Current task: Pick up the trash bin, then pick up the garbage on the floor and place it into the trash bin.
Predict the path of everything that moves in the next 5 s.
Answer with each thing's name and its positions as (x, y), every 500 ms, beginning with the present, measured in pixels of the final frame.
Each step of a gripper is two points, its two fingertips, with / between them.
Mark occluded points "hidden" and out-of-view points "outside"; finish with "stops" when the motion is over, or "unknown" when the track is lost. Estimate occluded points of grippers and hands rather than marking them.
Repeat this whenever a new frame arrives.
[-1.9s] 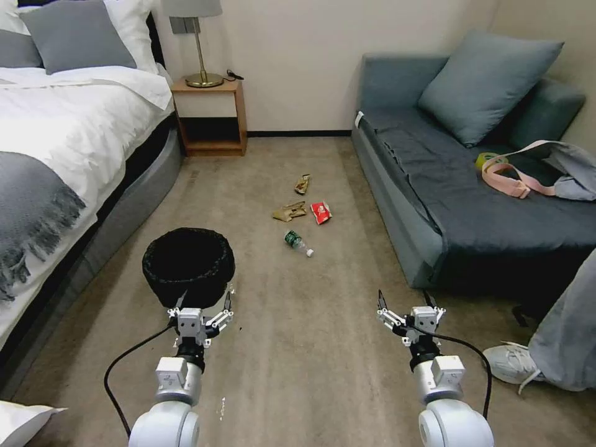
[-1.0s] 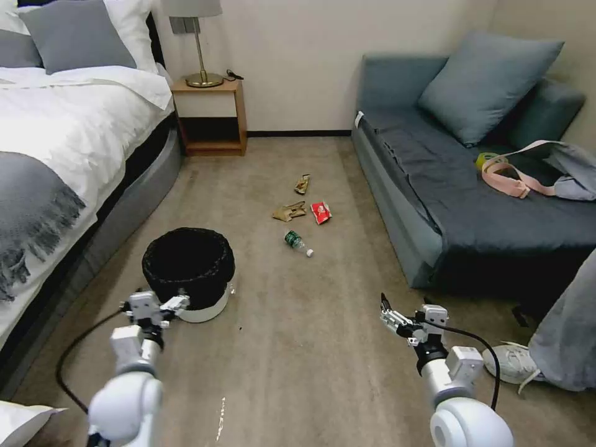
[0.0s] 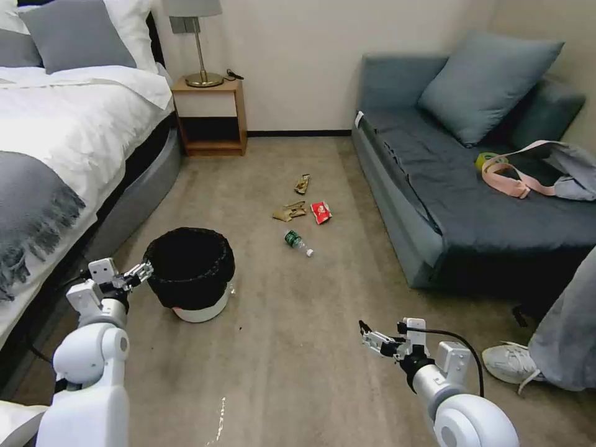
white trash bin with black liner: (189, 274) (189, 274) (189, 274) (189, 274) (189, 274) (192, 273) (177, 275) (153, 269) (143, 267) (139, 272) (139, 274)
robot's left gripper: (106, 270)/(148, 258) (95, 259)/(133, 243) (109, 251)/(141, 234) (131, 266)/(163, 253) (142, 273)/(162, 265) (157, 274)/(160, 272) (141, 269)/(141, 269) (102, 264)/(103, 264) (92, 259)/(93, 259) (86, 261)/(87, 261) (87, 262)/(88, 262)
robot's right gripper: (400, 327)/(362, 324) (392, 328)/(355, 327) (391, 330)/(353, 329) (392, 330)/(355, 329) (388, 331)/(351, 329) (388, 332)/(350, 329) (388, 331)/(350, 329) (381, 326)/(344, 325) (381, 321)/(344, 319) (378, 321)/(342, 321) (377, 323)/(341, 324)

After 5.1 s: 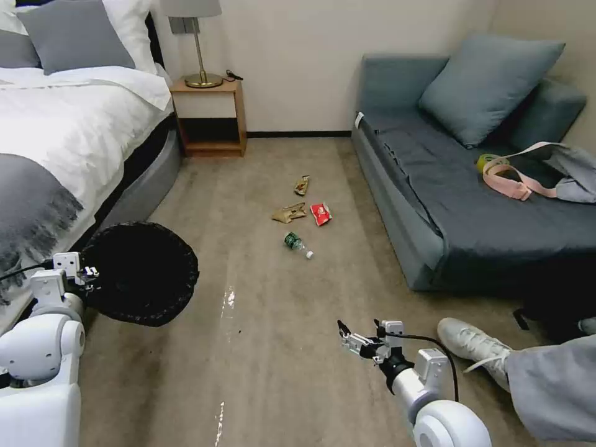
white trash bin with black liner: (140, 274) (141, 274) (141, 276) (141, 278) (140, 280) (140, 282) (140, 282) (140, 281) (141, 282) (148, 280) (156, 278)
plastic bottle with green label: (297, 245) (299, 251) (298, 264) (296, 276) (296, 295) (297, 316) (296, 340) (296, 369) (296, 390) stops
crumpled brown paper bag: (290, 213) (291, 218) (289, 228) (288, 237) (288, 251) (288, 266) (287, 283) (285, 304) (285, 318) stops
red snack wrapper: (320, 214) (323, 219) (323, 229) (322, 238) (324, 252) (326, 268) (328, 285) (330, 305) (331, 320) stops
robot's left gripper: (88, 262)/(88, 262) (88, 263)/(89, 263) (89, 266)/(90, 266) (90, 270)/(91, 270) (88, 270)/(89, 270) (91, 272)/(92, 272) (88, 274)/(89, 274) (89, 273)/(90, 273) (92, 275)/(92, 275) (100, 273)/(101, 273) (101, 264)/(101, 264)
robot's right gripper: (377, 323)/(340, 324) (375, 325)/(339, 326) (374, 327)/(337, 328) (371, 328)/(335, 330) (368, 329)/(332, 332) (367, 331)/(331, 334) (364, 332)/(328, 336) (359, 333)/(324, 338) (354, 333)/(320, 340) (353, 319)/(323, 332) (328, 321)/(303, 342)

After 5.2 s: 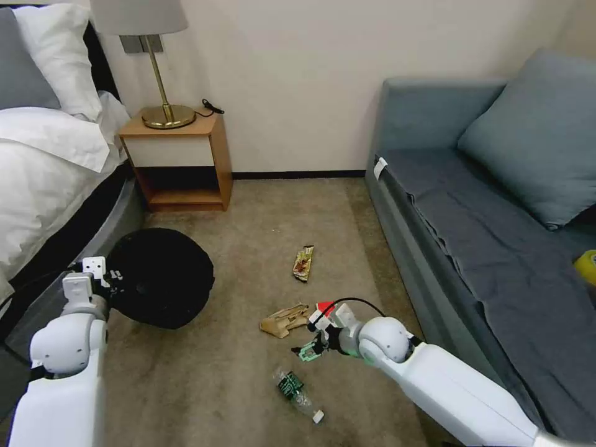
white trash bin with black liner: (159, 277) (165, 285) (168, 289) (170, 291) (172, 289) (174, 288) (179, 285) (184, 285) (187, 286) (177, 286) (152, 288)
plastic bottle with green label: (296, 394) (296, 394) (297, 394) (297, 387) (290, 352) (283, 317) (226, 272) (202, 265) (196, 276) (183, 293) (151, 298)
robot's left gripper: (108, 265)/(109, 265) (120, 274)/(121, 274) (121, 279)/(121, 279) (123, 281)/(123, 280) (120, 277)/(121, 277) (131, 273)/(132, 273) (136, 268)/(137, 268) (142, 270)/(142, 270) (145, 270)/(146, 270) (144, 270)/(144, 270) (105, 276)/(105, 276)
robot's right gripper: (318, 325)/(295, 348) (304, 345)/(284, 371) (301, 362)/(282, 390) (298, 372)/(286, 390) (292, 366)/(288, 372) (273, 308)/(269, 313) (215, 256)/(209, 261) (190, 258)/(185, 263) (194, 258)/(181, 268) (205, 253)/(179, 275) (246, 250)/(225, 274)

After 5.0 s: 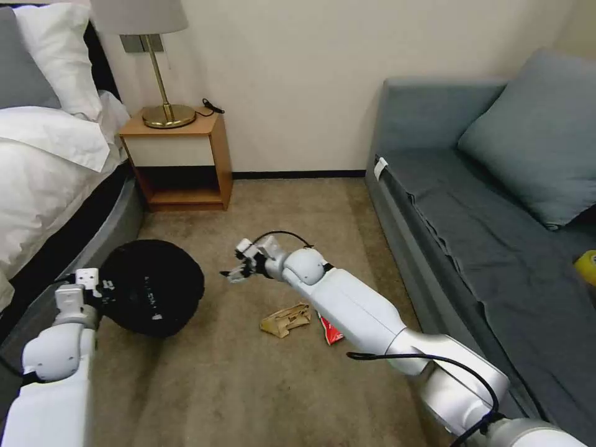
white trash bin with black liner: (152, 288) (150, 285) (149, 281) (153, 281) (157, 281) (160, 281) (162, 281) (165, 281) (169, 281) (174, 281) (178, 285)
plastic bottle with green label: (151, 298) (151, 294) (151, 291) (155, 290) (159, 290) (162, 290) (164, 289) (166, 288) (170, 287) (175, 288) (179, 291)
crumpled brown paper bag: (285, 320) (285, 320) (285, 320) (285, 322) (285, 323) (287, 324) (280, 310) (254, 292) (219, 277) (192, 266) (188, 279)
robot's left gripper: (105, 276)/(105, 276) (99, 269)/(100, 269) (102, 270)/(103, 269) (110, 268)/(111, 268) (111, 270)/(112, 270) (115, 269)/(116, 269) (117, 269)/(117, 269) (119, 269)/(120, 269) (124, 267)/(125, 267) (129, 269)/(130, 269) (136, 271)/(137, 271)
robot's right gripper: (246, 250)/(225, 274) (280, 280)/(264, 304) (292, 301)/(278, 327) (291, 310)/(279, 336) (290, 319)/(282, 336) (290, 327)/(289, 330) (289, 319)/(289, 319) (258, 271)/(258, 271) (191, 245)/(191, 245) (200, 270)/(200, 270) (194, 265)/(182, 274)

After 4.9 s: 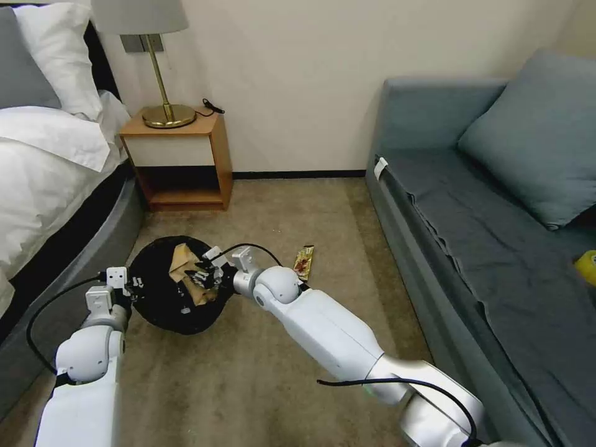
white trash bin with black liner: (180, 285) (172, 283) (174, 281) (176, 282) (178, 284) (179, 285) (180, 286) (182, 287) (185, 287) (188, 287) (196, 288)
plastic bottle with green label: (181, 291) (171, 289) (173, 287) (175, 287) (177, 289) (178, 289) (179, 289) (181, 290) (184, 290) (187, 290) (194, 290)
crumpled brown paper bag: (192, 274) (170, 299) (172, 298) (175, 298) (177, 300) (178, 301) (179, 301) (181, 302) (184, 301) (187, 301) (194, 302)
red snack wrapper: hidden hidden (332, 322) (332, 322) (332, 322) (332, 321) (333, 320) (316, 310) (271, 288) (226, 265) (197, 277)
robot's left gripper: (136, 271)/(137, 271) (129, 271)/(129, 270) (129, 270)/(130, 270) (132, 269)/(133, 269) (135, 272)/(136, 272) (136, 275)/(136, 275) (135, 274)/(135, 274) (139, 272)/(139, 272) (136, 275)/(137, 275) (145, 273)/(146, 273) (154, 274)/(154, 274)
robot's right gripper: (197, 267)/(188, 273) (180, 255)/(153, 276) (277, 250)/(253, 269) (329, 279)/(305, 295) (350, 301)/(326, 316) (349, 315)/(332, 327) (344, 322)/(338, 327) (334, 314)/(334, 314) (292, 261)/(292, 262) (235, 268)/(235, 268) (208, 280)/(208, 280)

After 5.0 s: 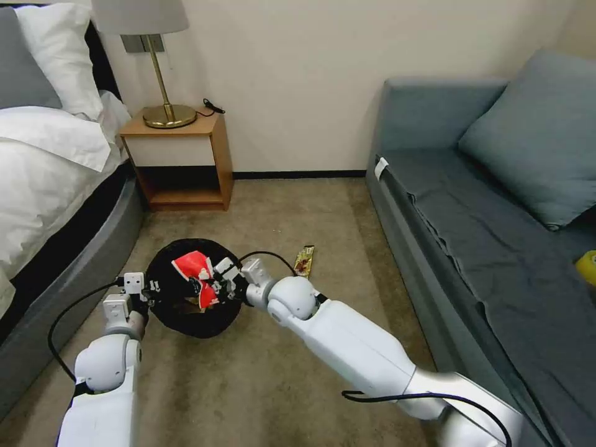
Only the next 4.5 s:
white trash bin with black liner: (196, 288) (197, 287) (198, 286) (190, 284) (186, 283) stops
plastic bottle with green label: (194, 290) (195, 289) (196, 288) (188, 286) (184, 286) stops
crumpled brown paper bag: (194, 302) (195, 301) (197, 300) (189, 298) (186, 297) stops
red snack wrapper: (197, 277) (195, 288) (193, 298) (183, 296) (180, 297) stops
robot's left gripper: (154, 274)/(154, 274) (158, 272)/(158, 272) (157, 272)/(157, 272) (148, 271)/(148, 271) (141, 272)/(142, 272) stops
robot's right gripper: (208, 280)/(208, 280) (211, 280)/(197, 294) (243, 236)/(216, 258) (303, 231)/(276, 244) (331, 260)/(305, 271) (340, 273)/(314, 283) (335, 275)/(309, 286) (331, 278)/(306, 290) (329, 280)/(304, 293) (329, 283)/(305, 296)

